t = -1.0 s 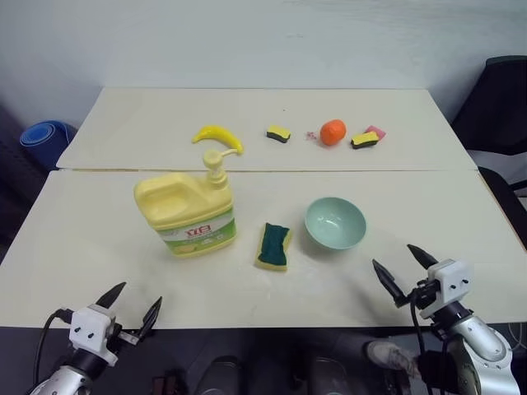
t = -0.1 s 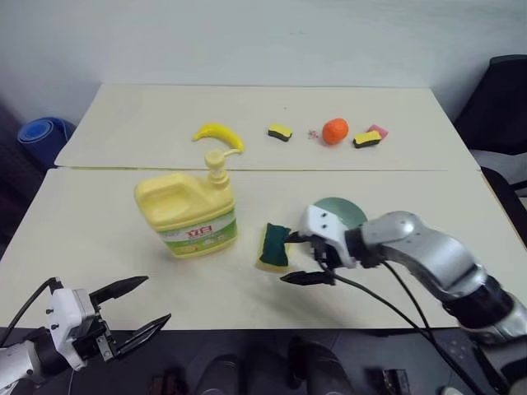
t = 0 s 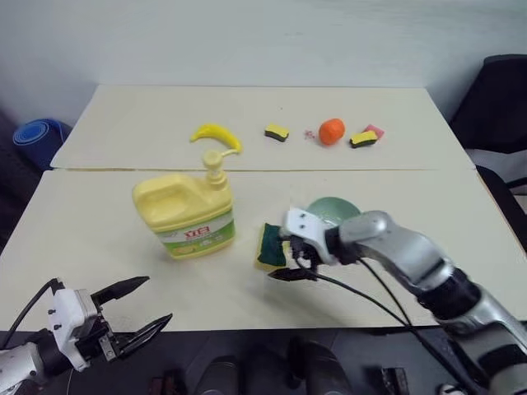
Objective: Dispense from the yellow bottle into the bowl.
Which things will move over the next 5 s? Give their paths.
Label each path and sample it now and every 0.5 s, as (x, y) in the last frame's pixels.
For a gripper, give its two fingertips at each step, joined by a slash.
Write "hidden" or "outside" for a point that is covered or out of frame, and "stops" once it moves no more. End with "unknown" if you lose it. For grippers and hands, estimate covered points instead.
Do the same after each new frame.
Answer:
green and yellow sponge: (273, 246) (270, 246) (301, 240) (354, 233) (408, 226) stops
light green bowl: (333, 223) (333, 223) (333, 223) (333, 223) (333, 223) (333, 223) (326, 215) (295, 183) (263, 156) (253, 156) (246, 150)
left gripper: (150, 277)/(173, 314) (153, 275)/(178, 309) (158, 270)/(183, 305) (167, 264)/(190, 299) (176, 258)/(197, 294) (170, 264)/(191, 301) (166, 224)/(187, 257) (155, 125)/(168, 141) (203, 135)/(204, 139) (209, 142)/(210, 145) (217, 171)/(218, 174)
right gripper: (274, 237)/(268, 275) (263, 239)/(258, 259) (291, 229)/(284, 245) (342, 212)/(331, 233) (393, 195)/(379, 221) (326, 225)/(315, 257) (314, 234)/(311, 241) (295, 206)/(291, 216) (270, 177)/(267, 189) (262, 176)/(259, 189) (256, 171)/(254, 184)

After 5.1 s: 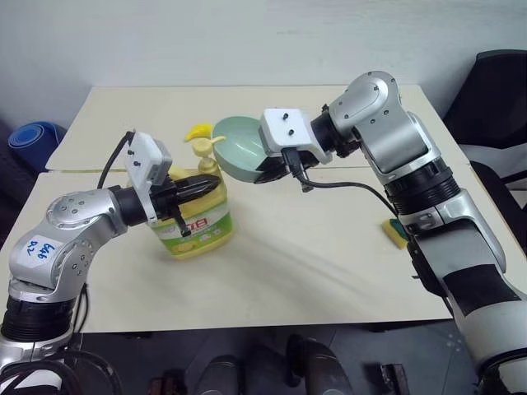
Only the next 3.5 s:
light green bowl: (245, 149) (241, 151) (243, 151) (242, 149) (232, 149) (233, 152) (246, 149) (296, 170)
left gripper: (219, 178)/(220, 181) (204, 165)/(205, 168) (211, 135)/(212, 138) (214, 142)/(215, 145) (212, 145)/(213, 148) (207, 152)/(208, 156) (200, 157)/(201, 160) (186, 201)/(187, 204)
right gripper: (255, 170)/(254, 183) (254, 171)/(253, 184) (255, 171)/(254, 184) (255, 169)/(254, 182) (248, 170)/(248, 183) (248, 172)/(248, 185) (259, 170)/(258, 182) (303, 189)/(299, 200)

